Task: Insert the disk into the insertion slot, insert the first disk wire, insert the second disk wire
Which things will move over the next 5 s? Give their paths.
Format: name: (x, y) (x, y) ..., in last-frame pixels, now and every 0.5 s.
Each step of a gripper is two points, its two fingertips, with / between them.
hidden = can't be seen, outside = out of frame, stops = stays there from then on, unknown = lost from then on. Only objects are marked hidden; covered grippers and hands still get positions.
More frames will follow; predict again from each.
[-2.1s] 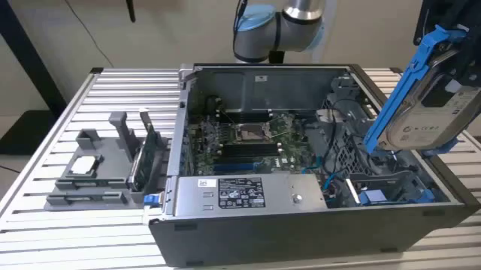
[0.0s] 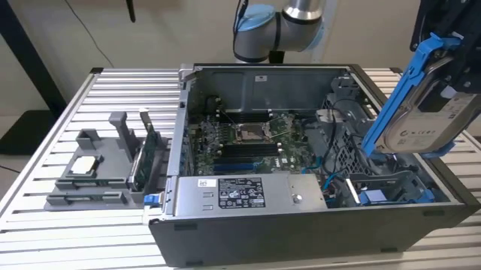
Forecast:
hard disk in blue caddy: (433, 102) (431, 106) (430, 109) (428, 113) (426, 118) (424, 123) (422, 128) (419, 132) (417, 136) (416, 139) (413, 142)
gripper: (414, 96)/(426, 109) (412, 100)/(424, 112) (410, 103)/(421, 115) (408, 107)/(419, 119) (408, 112)/(419, 124) (407, 117)/(418, 130) (404, 123)/(415, 135) (403, 127)/(413, 140) (401, 131)/(411, 143) (399, 134)/(409, 146) (398, 136)/(407, 148)

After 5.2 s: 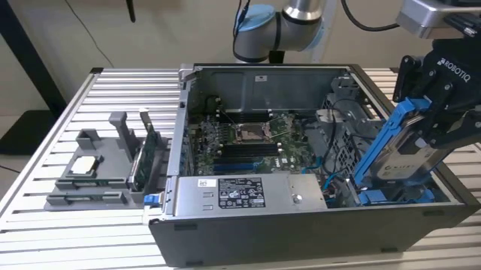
hard disk in blue caddy: (413, 143) (411, 146) (410, 148) (409, 148) (404, 151) (402, 153) (398, 161) (384, 185) (378, 194) stops
gripper: (397, 137)/(406, 150) (394, 141)/(403, 154) (392, 142)/(401, 154) (392, 144)/(401, 157) (389, 148)/(398, 160) (389, 147)/(398, 160) (393, 149)/(402, 161) (393, 148)/(403, 163) (394, 142)/(407, 160) stops

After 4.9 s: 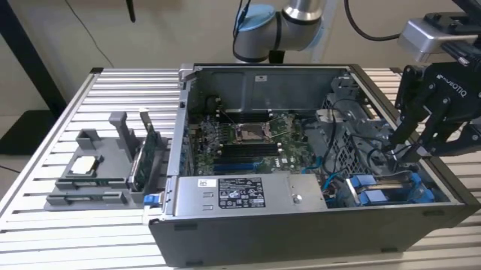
gripper: (397, 141)/(409, 158) (396, 141)/(408, 158) (393, 140)/(405, 158) (393, 139)/(404, 157) (390, 138)/(401, 155) (387, 136)/(398, 153) (386, 136)/(396, 153) (384, 138)/(394, 154) (385, 140)/(392, 151) stops

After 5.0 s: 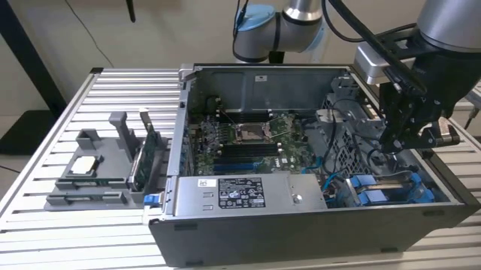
gripper: (386, 141)/(391, 150) (386, 142)/(390, 149) (387, 143)/(390, 148) (387, 144)/(390, 149) (388, 145)/(391, 150) (388, 146)/(391, 150) (388, 146)/(391, 151) (388, 147)/(391, 152) stops

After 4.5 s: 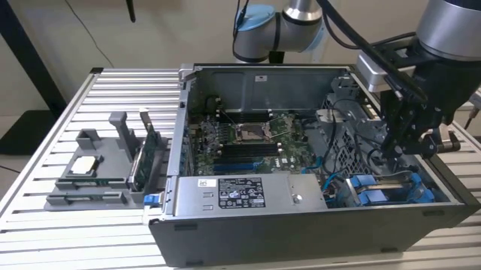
gripper: (388, 150)/(391, 154) (388, 150)/(392, 155) (389, 151)/(392, 156) (389, 152)/(392, 157) (389, 153)/(392, 157) (389, 153)/(392, 158) (389, 155)/(392, 159) (389, 156)/(393, 161) (391, 157)/(394, 162) (393, 158)/(396, 163) (394, 158)/(397, 163)

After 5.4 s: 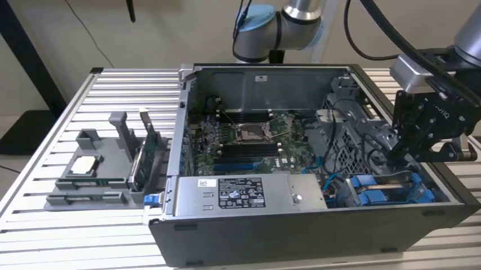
gripper: (394, 158)/(398, 163) (395, 158)/(398, 163) (395, 159)/(398, 163) (397, 160)/(400, 165) (398, 164)/(402, 168) (398, 166)/(401, 170) (399, 167)/(402, 172) (399, 169)/(402, 174) (398, 171)/(401, 175) stops

